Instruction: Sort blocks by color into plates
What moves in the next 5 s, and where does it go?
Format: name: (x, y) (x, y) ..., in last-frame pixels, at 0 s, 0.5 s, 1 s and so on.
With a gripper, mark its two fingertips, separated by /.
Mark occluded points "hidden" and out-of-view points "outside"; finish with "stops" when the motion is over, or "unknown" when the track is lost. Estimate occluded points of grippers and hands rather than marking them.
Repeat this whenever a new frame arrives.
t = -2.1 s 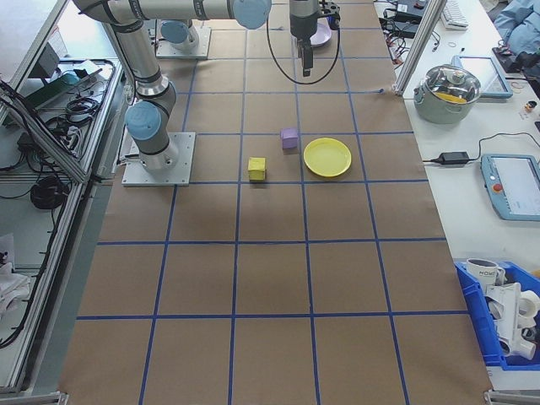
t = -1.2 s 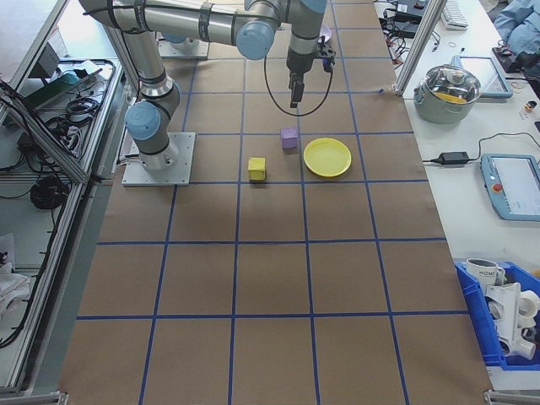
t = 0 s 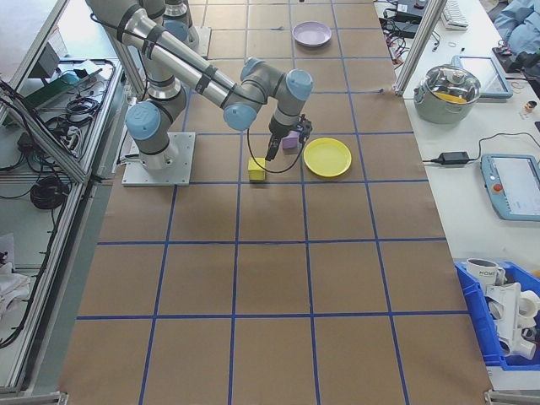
yellow block: (256, 169) (256, 169) (258, 168) (287, 154) (316, 140) (328, 142) (330, 146) (328, 150) stops
robot's right gripper: (273, 141)/(268, 160) (264, 153)/(259, 171) (256, 168)/(256, 169) (267, 166)/(267, 166) (313, 141)/(313, 141) (333, 140)/(333, 140) (326, 138)/(330, 155) (327, 134)/(331, 151) (312, 109)/(315, 125) (297, 116)/(302, 131) (293, 124)/(299, 138)

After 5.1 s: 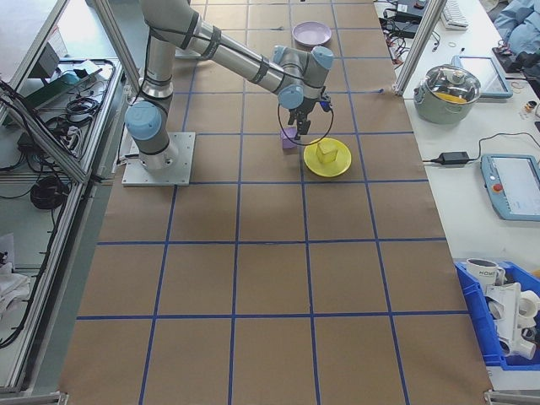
purple block: (289, 138) (290, 138) (291, 138) (289, 130) (284, 105) (279, 81) (276, 67) stops
robot's left gripper: outside/(304, 2) outside/(304, 2) outside/(304, 1) outside/(304, 1) outside/(304, 2) outside/(304, 3) outside/(304, 2) outside/(304, 3) outside/(304, 5) (300, 2)/(301, 13) (287, 30)/(288, 40)
robot's right gripper: (291, 125)/(297, 139) (288, 126)/(293, 140) (288, 139)/(288, 139) (297, 131)/(297, 131) (297, 104)/(297, 104) (284, 75)/(284, 75) (273, 64)/(272, 67) (275, 57)/(273, 71) (281, 55)/(278, 69) (284, 49)/(287, 65) (271, 40)/(275, 57)

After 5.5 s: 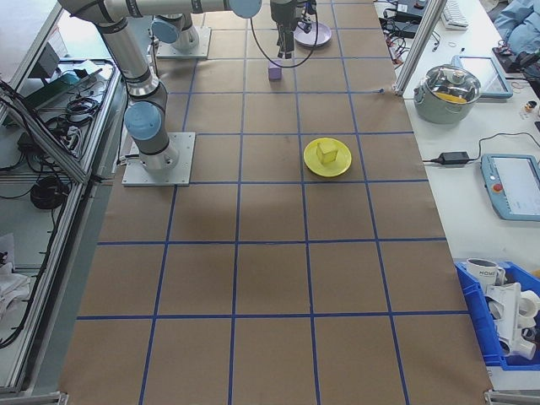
purple block: (275, 71) (275, 71) (275, 71) (276, 65) (280, 48) (292, 40) (304, 32) (314, 26) (317, 30) stops
robot's left gripper: (280, 47)/(281, 58) (275, 57)/(275, 69) (276, 71)/(276, 71) (278, 70)/(278, 70) (284, 44)/(284, 44) (303, 9)/(303, 9) (313, 15)/(313, 15) (320, 17)/(317, 27) (319, 10)/(317, 21) outside outside

